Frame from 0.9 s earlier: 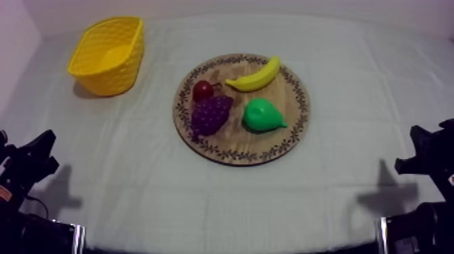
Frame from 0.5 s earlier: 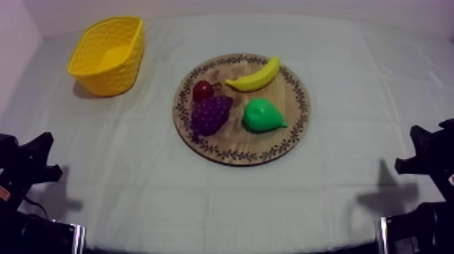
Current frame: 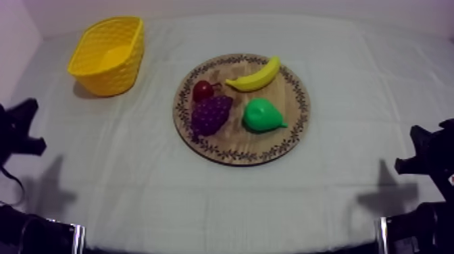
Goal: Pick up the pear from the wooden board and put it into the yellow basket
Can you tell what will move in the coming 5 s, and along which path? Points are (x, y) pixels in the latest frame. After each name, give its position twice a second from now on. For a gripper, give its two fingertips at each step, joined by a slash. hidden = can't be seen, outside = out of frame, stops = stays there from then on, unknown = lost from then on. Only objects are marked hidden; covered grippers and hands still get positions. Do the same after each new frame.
robot's left gripper: (37, 107)/(37, 107) outside outside (259, 63)/(259, 64) (248, 51)/(265, 101) (243, 58)/(260, 109) (240, 74)/(262, 116) (235, 93)/(257, 131) (245, 106)/(261, 132) (213, 32)/(235, 57) outside/(131, 6)

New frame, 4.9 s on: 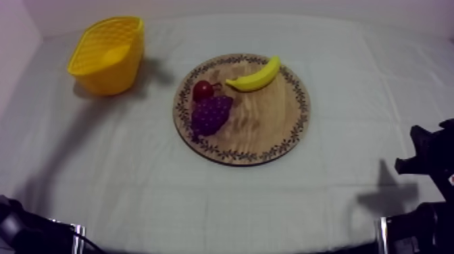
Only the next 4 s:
robot's left gripper: outside/(147, 5) (84, 29)/(106, 37) (98, 60)/(118, 66) (97, 58)/(121, 66) (106, 51)/(114, 54) (76, 46)/(79, 47) (24, 86)/(28, 86) (5, 107)/(10, 108) (50, 136)/(51, 137)

